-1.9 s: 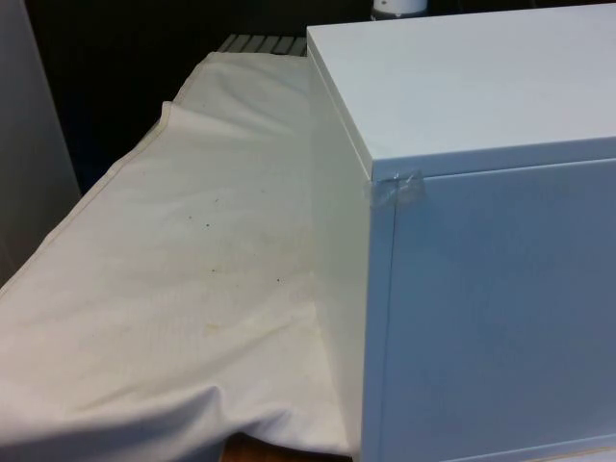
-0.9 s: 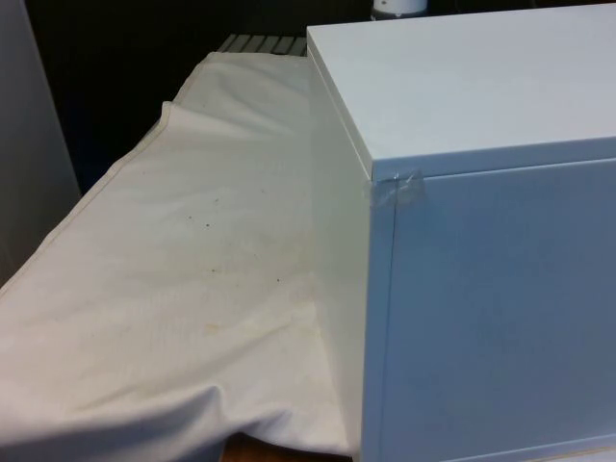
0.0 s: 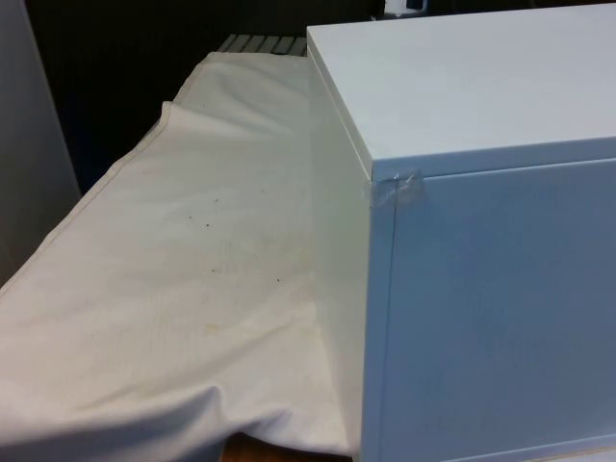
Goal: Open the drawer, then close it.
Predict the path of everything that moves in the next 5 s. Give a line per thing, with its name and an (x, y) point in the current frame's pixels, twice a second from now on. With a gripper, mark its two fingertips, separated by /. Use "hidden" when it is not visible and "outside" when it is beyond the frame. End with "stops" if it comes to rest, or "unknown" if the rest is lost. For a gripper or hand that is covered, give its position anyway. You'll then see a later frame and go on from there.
robot gripper: (378, 16)/(415, 8) (379, 27)/(411, 19) (379, 38)/(407, 31) (373, 50)/(398, 42) (373, 64)/(397, 56) (385, 72)/(409, 65) (397, 74)/(421, 68) (405, 73)/(429, 67) (414, 73)/(438, 67) (423, 73)/(447, 67) (431, 74)/(455, 68)

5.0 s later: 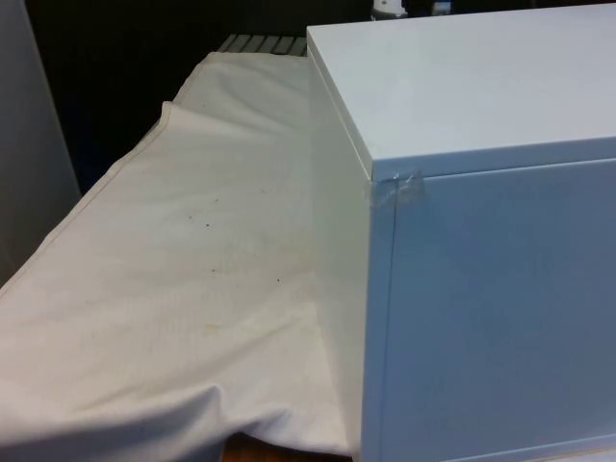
white drawer: hidden hidden hidden hidden hidden hidden hidden (462, 46) (463, 35) (465, 29) (467, 24)
robot gripper: (431, 74)/(455, 68) (438, 76)/(460, 71) (444, 78)/(463, 75) (448, 84)/(461, 82) (448, 83)/(460, 82) (449, 83)/(460, 83) (450, 79)/(460, 79) (451, 70)/(461, 70) (453, 57)/(463, 57) (455, 48)/(465, 48) (457, 39)/(467, 39)

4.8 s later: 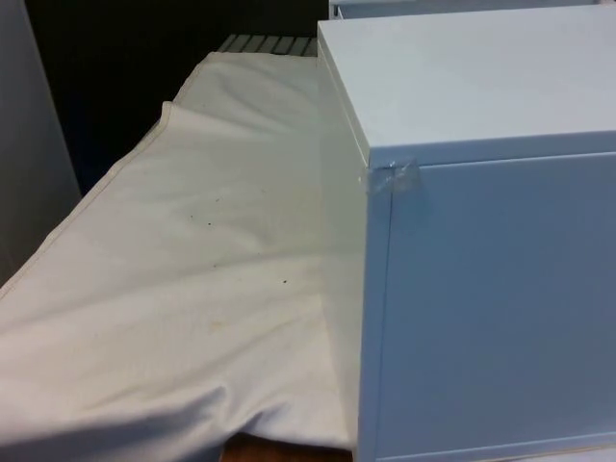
robot gripper: (456, 42)/(466, 42) (458, 35)/(468, 35) (460, 28)/(470, 28) (459, 26)/(468, 26) (454, 28)/(463, 28) (450, 31)/(461, 31) (447, 37)/(463, 37) (444, 42)/(466, 42) stops

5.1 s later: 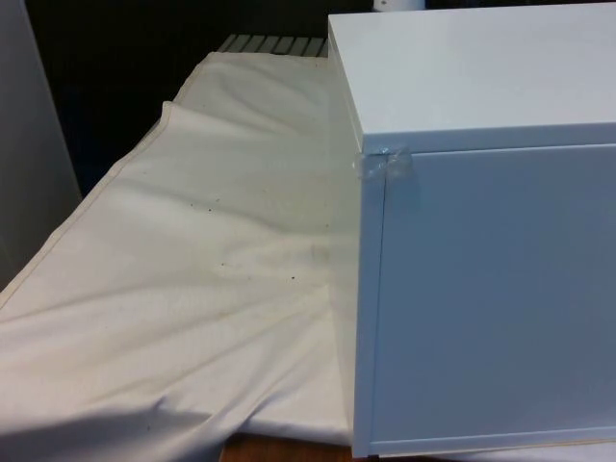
robot gripper: (444, 46)/(467, 46) (444, 53)/(467, 53) (446, 60)/(469, 60) (449, 64)/(472, 64) (450, 66)/(474, 66) (450, 68)/(474, 68) (450, 69)/(472, 69) (452, 69)/(469, 69) (453, 69)/(467, 69) stops

